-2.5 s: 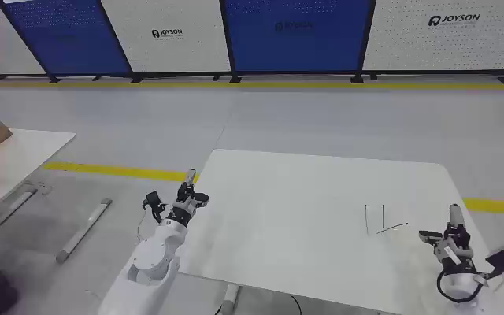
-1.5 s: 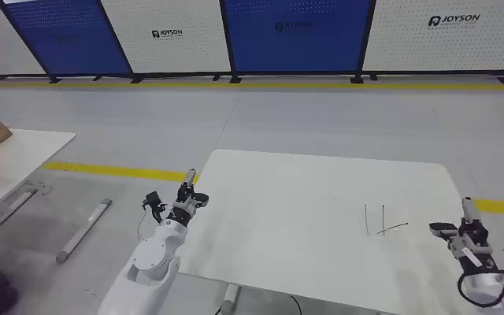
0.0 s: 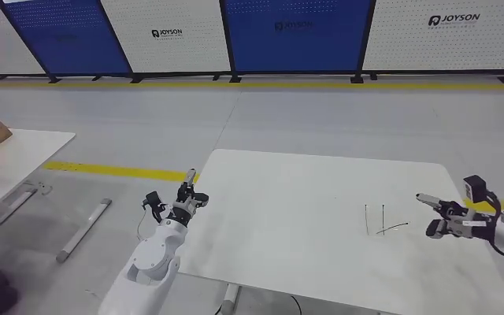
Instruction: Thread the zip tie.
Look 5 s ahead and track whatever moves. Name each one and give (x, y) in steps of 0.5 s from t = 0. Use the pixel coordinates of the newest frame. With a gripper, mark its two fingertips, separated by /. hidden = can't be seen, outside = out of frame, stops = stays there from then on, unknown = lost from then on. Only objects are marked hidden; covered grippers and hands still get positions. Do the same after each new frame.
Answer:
black zip tie: (392, 228) (392, 228) (392, 228) (392, 228) (392, 228) (392, 228) (392, 228) (392, 228) (391, 226) (386, 222) (377, 218)
robot's right gripper: (417, 195)/(426, 229) (412, 198)/(422, 233) (405, 213)/(426, 234) (407, 210)/(427, 232) (399, 214)/(417, 233) (395, 212)/(415, 233) (391, 212)/(410, 233) (395, 217)/(405, 230) (399, 221)/(403, 226) (400, 221)/(400, 221) (404, 212)/(404, 212)

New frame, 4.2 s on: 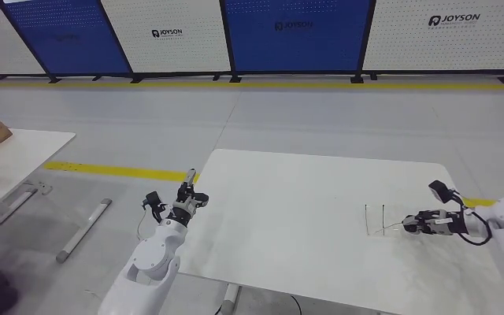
black zip tie: (391, 225) (382, 220) (374, 216) (363, 210) (348, 200) (339, 193) (321, 197) (300, 195) (294, 195) stops
robot's left gripper: (202, 195)/(192, 168) (202, 195)/(192, 168) (202, 195)/(192, 168) (202, 195)/(192, 168) (205, 191)/(194, 165) (252, 207)/(255, 183) (263, 211)/(267, 185) (280, 221)/(288, 194) (296, 220)/(292, 185) (292, 204)/(286, 171) (294, 206)/(288, 173)
robot's right gripper: (401, 223)/(401, 223) (400, 214)/(400, 215) (404, 212)/(404, 213) (368, 202)/(368, 202) (357, 200)/(357, 200) (342, 194)/(342, 194) (330, 191)/(330, 191) (314, 190)/(314, 190) (304, 191)/(304, 191) stops

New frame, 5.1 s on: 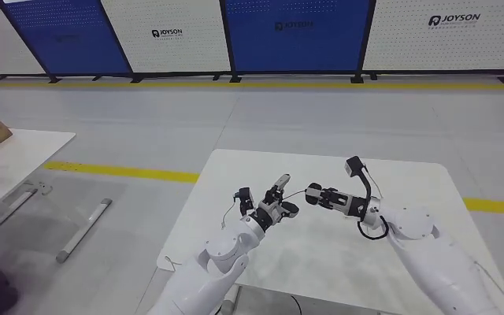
black zip tie: (293, 195) (293, 194) (293, 194) (293, 194) (293, 193) (292, 194) (284, 194) (284, 197) (266, 198) (263, 199) (281, 202)
robot's left gripper: (294, 206)/(287, 173) (296, 193)/(293, 180) (293, 186)/(293, 185) (294, 201)/(287, 176) (295, 188)/(295, 186) (294, 188)/(294, 187) (286, 188)/(286, 188) (287, 192)/(287, 192) (269, 192)/(269, 192) (264, 193)/(264, 192) (288, 199)/(288, 198)
robot's right gripper: (304, 191)/(304, 191) (304, 191)/(304, 191) (304, 191)/(304, 191) (304, 191)/(304, 191) (304, 191)/(304, 191) (303, 191)/(304, 191) (319, 183)/(317, 198) (329, 185)/(325, 208) stops

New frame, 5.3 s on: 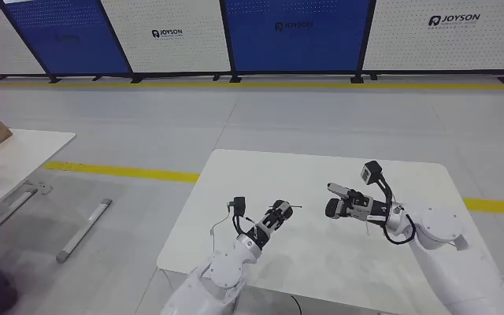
robot's right gripper: (329, 185)/(325, 208) (342, 178)/(351, 203) (363, 186)/(388, 210) (363, 185)/(393, 205) (366, 198)/(410, 204) (365, 199)/(404, 204) (362, 204)/(398, 212) (358, 207)/(395, 216) (366, 212)/(386, 218) (371, 212)/(389, 219) (371, 213)/(388, 219)

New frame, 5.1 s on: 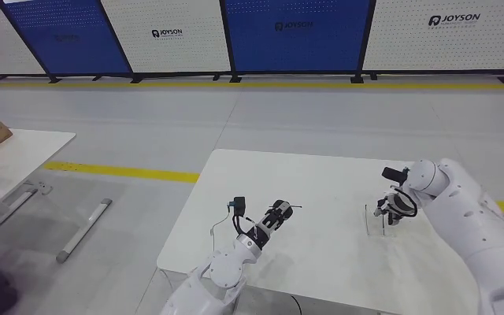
black zip tie: (383, 220) (383, 220) (383, 217) (383, 215) (386, 216) (392, 219) (393, 219) (379, 214) (364, 209) (355, 206) (355, 206)
robot's left gripper: (288, 201)/(288, 201) (288, 201)/(288, 201) (288, 201)/(288, 201) (288, 201)/(288, 201) (288, 201)/(288, 201) (288, 201)/(288, 201) (288, 201)/(288, 201) (292, 202)/(292, 202) (285, 196)/(285, 196) (285, 196)/(285, 196) (293, 192)/(293, 192)
robot's right gripper: (371, 214)/(388, 220) (372, 217)/(387, 223) (381, 222)/(381, 222) (378, 216)/(378, 216) (379, 214)/(379, 214) (391, 220)/(392, 220) (391, 222)/(391, 222) (356, 202)/(357, 202) (351, 206)/(351, 206) stops

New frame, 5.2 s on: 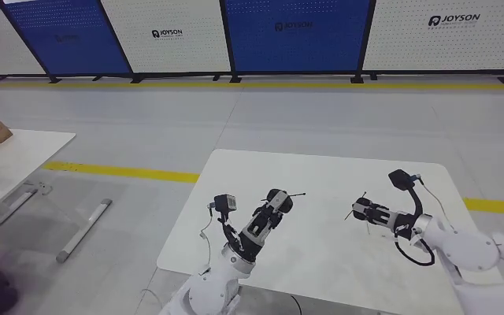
black zip tie: (355, 206) (355, 206) (355, 206) (354, 206) (353, 199) (352, 194) (352, 192) (349, 190) (341, 190) (335, 191) (328, 193)
robot's left gripper: (285, 190)/(285, 190) (288, 189)/(288, 189) (290, 185)/(290, 185) (290, 185)/(290, 185) (290, 185)/(290, 185) (292, 188)/(293, 188) (296, 196)/(296, 196) (296, 196)/(296, 196) (296, 196)/(296, 196) (296, 196)/(296, 196) (300, 199)/(301, 199)
robot's right gripper: (351, 206)/(351, 206) (351, 206)/(351, 206) (351, 206)/(351, 206) (351, 206)/(351, 206) (348, 194)/(348, 194) (347, 194)/(348, 194) (347, 192)/(348, 192) (342, 190)/(342, 190) (339, 187)/(339, 187) (321, 191)/(321, 191) (321, 191)/(321, 191)

